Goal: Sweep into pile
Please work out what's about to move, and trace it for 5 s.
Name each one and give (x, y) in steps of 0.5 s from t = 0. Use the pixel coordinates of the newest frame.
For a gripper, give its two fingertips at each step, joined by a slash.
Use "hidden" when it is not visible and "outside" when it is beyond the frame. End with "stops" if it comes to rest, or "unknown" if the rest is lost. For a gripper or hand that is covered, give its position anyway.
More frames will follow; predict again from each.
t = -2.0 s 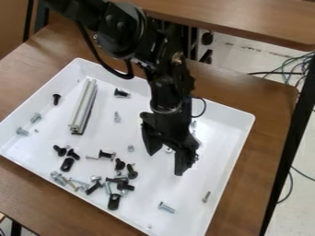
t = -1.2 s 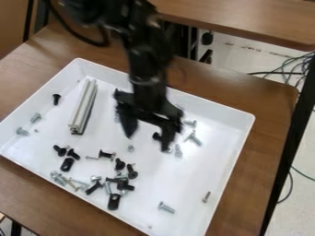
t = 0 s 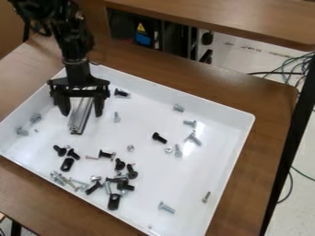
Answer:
aluminum extrusion bar: (83, 106) (83, 106) (83, 106) (80, 107) (74, 98) (67, 89) (55, 87) (54, 93) (62, 98) (95, 108) (137, 118)
short black screw: (57, 99) hidden (57, 99) (57, 99) (57, 99) hidden (57, 99) hidden hidden (45, 110) (46, 116)
black flat-head screw: (121, 93) (121, 93) (121, 93) (121, 93) (121, 93) (121, 93) (121, 93) (121, 93) (121, 93) (140, 99) (171, 108)
silver bolt: (179, 108) (179, 108) (179, 108) (179, 108) (179, 108) (179, 108) (179, 108) (179, 108) (179, 108) (183, 111) (191, 116)
robot gripper: (66, 116)/(98, 117) (64, 118)/(94, 119) (70, 119)/(91, 119) (67, 118)/(83, 121) (58, 106)/(74, 113) (48, 96)/(64, 105) (37, 95)/(54, 105) (37, 100)/(51, 109) (44, 104)/(59, 113) (76, 114)/(92, 123) (119, 124)/(134, 133)

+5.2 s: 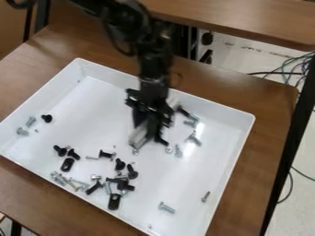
aluminum extrusion bar: (154, 122) (173, 126) (162, 117) (120, 86) (88, 91) (76, 97) (55, 114) (47, 123) (58, 125) (86, 139) (123, 160)
short black screw: (47, 118) (48, 117) (47, 118) (42, 121) (41, 122) (46, 118) (28, 137) (18, 152) (40, 155) (67, 165) (92, 181)
black flat-head screw: (183, 111) (216, 132) (225, 144) stops
black socket bolt: (161, 140) (188, 177) (199, 212) stops
silver bolt: (31, 121) (31, 121) (31, 121) (31, 121) (31, 121) (31, 121) (17, 134) (8, 143) stops
silver bolt: (22, 132) (22, 132) (22, 132) (22, 132) (22, 132) (22, 132) (16, 141) (12, 149) stops
silver bolt: (194, 118) (224, 141) (228, 153) stops
silver bolt: (190, 123) (208, 141) (217, 154) stops
silver bolt: (195, 140) (205, 150) (217, 163) stops
silver bolt: (178, 151) hidden (195, 176) stops
black T-nut: (67, 165) (67, 165) (67, 165) (67, 165) (67, 165) (67, 165) (67, 165) (67, 165) (67, 165) (71, 169) (77, 176)
black T-nut: (114, 202) (114, 202) (114, 202) (114, 202) (114, 202) (114, 202) (114, 202) (114, 202) (114, 202) (117, 204) (121, 207)
cluster of black and silver screws: (106, 172) (106, 172) (106, 172) (106, 172) (106, 172) (106, 172) (106, 172) (106, 172) (106, 172) (110, 178) (116, 187)
robot gripper: (136, 129)/(151, 137) (153, 132)/(166, 142) (142, 122)/(153, 130) (102, 90)/(109, 97) (72, 92)/(75, 100) (59, 100)/(64, 108) (38, 120)/(45, 128) (30, 131)/(38, 140) (39, 132)/(52, 143) (68, 142)/(84, 154) (108, 159)/(125, 170)

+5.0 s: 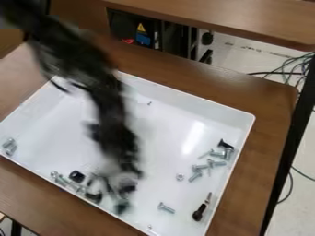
aluminum extrusion bar: (123, 160) (183, 193) (161, 183) (139, 160) (121, 139) (123, 138) (125, 136) (165, 140) (190, 145) (159, 131) (101, 121)
short black screw: (92, 181) hidden hidden (124, 192) (126, 201) (123, 197) (120, 193) (120, 194) stops
black flat-head screw: (225, 144) (227, 140) (228, 137) stops
black socket bolt: (199, 212) hidden (196, 207) stops
silver bolt: (199, 168) hidden (201, 174) stops
silver bolt: (217, 163) (221, 159) stops
silver bolt: (195, 176) hidden (208, 180) stops
long silver bolt: (166, 207) hidden (195, 225) stops
black T-nut: (77, 176) (78, 176) (78, 176) (78, 176) (80, 176) (85, 177) (90, 178) stops
black T-nut: (121, 207) hidden (168, 231) stops
cluster of black and silver screws: (116, 187) hidden (177, 223) stops
robot gripper: (108, 159)/(125, 170) (158, 199)/(175, 220) (136, 190)/(155, 209) (116, 169)/(135, 185) (100, 150)/(119, 162) (104, 150)/(122, 161) (107, 150)/(125, 159) (149, 153)/(165, 162) (172, 156)/(190, 166) (141, 140)/(160, 151) (84, 132)/(104, 139)

